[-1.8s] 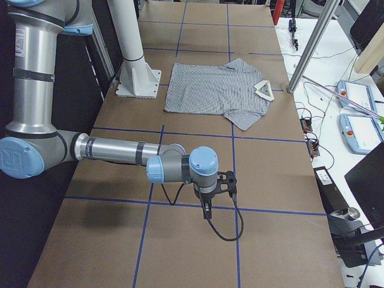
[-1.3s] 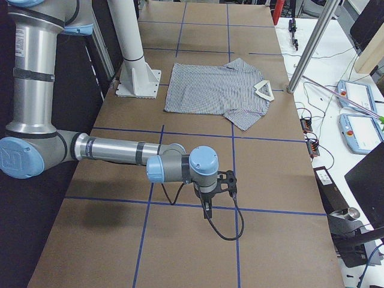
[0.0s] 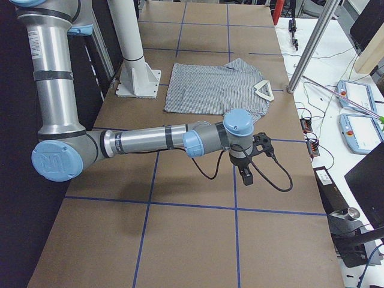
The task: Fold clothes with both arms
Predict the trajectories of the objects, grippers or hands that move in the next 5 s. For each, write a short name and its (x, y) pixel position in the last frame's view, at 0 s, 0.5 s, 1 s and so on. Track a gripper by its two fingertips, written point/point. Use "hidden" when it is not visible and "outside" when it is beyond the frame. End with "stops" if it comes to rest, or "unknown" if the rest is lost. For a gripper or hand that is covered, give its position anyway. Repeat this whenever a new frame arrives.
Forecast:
robot's left gripper: outside outside/(234, 3) (240, 12)/(236, 15) (239, 20)/(236, 22) stops
robot's right gripper: (239, 162)/(247, 181) (246, 146)/(253, 164) (252, 126)/(254, 141) (251, 119)/(252, 128) (247, 124)/(247, 131) (244, 126)/(245, 133) (243, 126)/(244, 133) (243, 127)/(243, 133) (244, 128)/(244, 132) (245, 125)/(245, 125) (245, 104)/(245, 104)

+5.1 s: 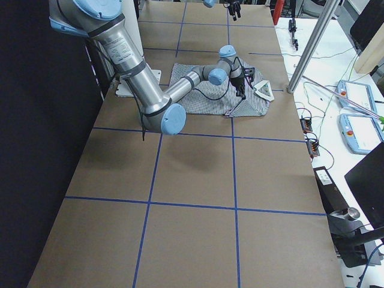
robot's left gripper: (239, 20)/(235, 23) (239, 20)/(235, 23) (239, 20)/(234, 23) (240, 30)/(237, 33) (241, 45)/(241, 48) (243, 55)/(243, 58) (241, 58)/(241, 61) (240, 59)/(240, 63) (240, 60)/(240, 63) (240, 61)/(240, 61) (242, 65)/(242, 66)
robot's right gripper: (244, 101)/(244, 101) (241, 89)/(241, 89) (241, 84)/(240, 89) (249, 84)/(250, 94) (254, 101)/(258, 114) (254, 105)/(258, 119) stops

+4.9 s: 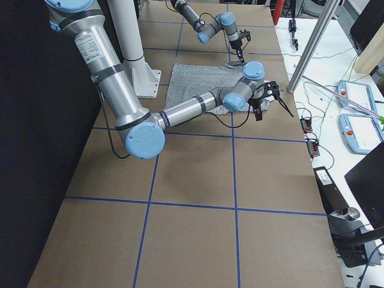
robot's left gripper: (243, 64)/(243, 64) (241, 74)/(241, 74) (241, 75)/(241, 78) (235, 68)/(235, 74) (216, 60)/(215, 66) (192, 58)/(190, 63) (177, 63)/(177, 66) (176, 63)/(176, 67) (175, 65)/(175, 68) stops
robot's right gripper: (254, 106)/(258, 120) (254, 106)/(258, 120) (254, 105)/(258, 119) (240, 98)/(242, 111) (203, 93)/(200, 106) (184, 92)/(180, 102) (183, 91)/(179, 101) (183, 90)/(179, 101) (183, 90)/(179, 101) (183, 90)/(179, 101) (176, 97)/(172, 105)

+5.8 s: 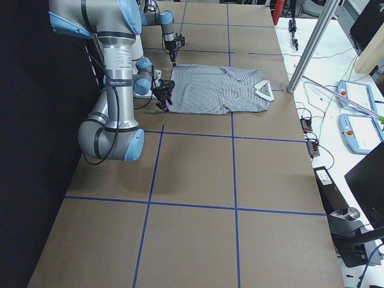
striped polo shirt: (217, 90) (217, 90) (217, 90) (215, 88) (211, 85) (207, 81) (216, 85) (224, 89) stops
robot's left gripper: (175, 68)/(175, 68) (175, 68)/(175, 68) (175, 68)/(175, 68) (175, 67)/(175, 67) (172, 55)/(172, 55) (172, 31)/(172, 31) (196, 33)/(196, 33) (221, 40)/(221, 40) (236, 52)/(236, 52) (240, 59)/(240, 59) (238, 60)/(238, 63)
robot's right gripper: (171, 105)/(168, 111) (170, 107)/(168, 112) (169, 109)/(168, 111) (169, 108)/(169, 108) (170, 92)/(170, 93) (166, 75)/(166, 75) (191, 73)/(191, 73) (224, 87)/(224, 87) (244, 97)/(244, 97) (248, 105)/(248, 105) (249, 106)/(248, 111)

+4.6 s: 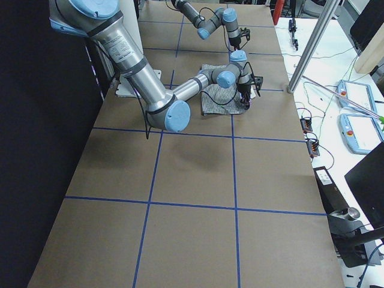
striped polo shirt: (225, 90) (225, 90) (225, 90) (225, 90) (225, 90) (225, 90) (225, 90) (230, 84) (235, 77) (240, 71) (240, 72)
robot's left gripper: (239, 61)/(239, 61) (237, 59)/(237, 62) (229, 54)/(227, 61) (211, 59)/(210, 63) (204, 66)/(204, 68) (203, 67)/(202, 69) (202, 68)/(202, 68) (216, 60)/(216, 60) (243, 51)/(243, 51) (257, 51)/(257, 51) (257, 44)/(256, 51)
robot's right gripper: (248, 107)/(248, 107) (250, 104)/(250, 111) (249, 106)/(252, 117) (248, 107)/(251, 119) (249, 107)/(252, 119) (249, 107)/(251, 119) (248, 108)/(251, 119) (248, 107)/(251, 119) (248, 107)/(250, 119) (246, 101)/(247, 113) (244, 85)/(240, 95)

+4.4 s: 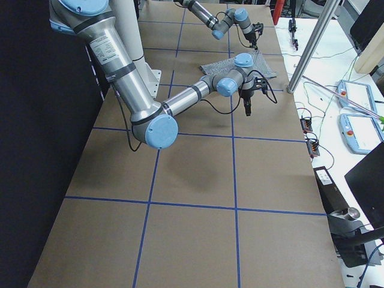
striped polo shirt: (239, 71) (240, 72) (240, 72) (241, 72) (241, 72) (241, 72) (238, 75) (234, 81) (229, 86) stops
robot's left gripper: (256, 51)/(256, 51) (257, 46)/(256, 52) (257, 42)/(255, 50) stops
robot's right gripper: (247, 104)/(248, 116) (244, 89)/(242, 100) (247, 80)/(242, 88) (246, 83)/(242, 90) (245, 87)/(242, 92) (244, 88)/(244, 88) (238, 90)/(238, 90) (221, 98)/(220, 99) (215, 100)/(214, 103) (213, 89)/(211, 99) (202, 83)/(203, 91)

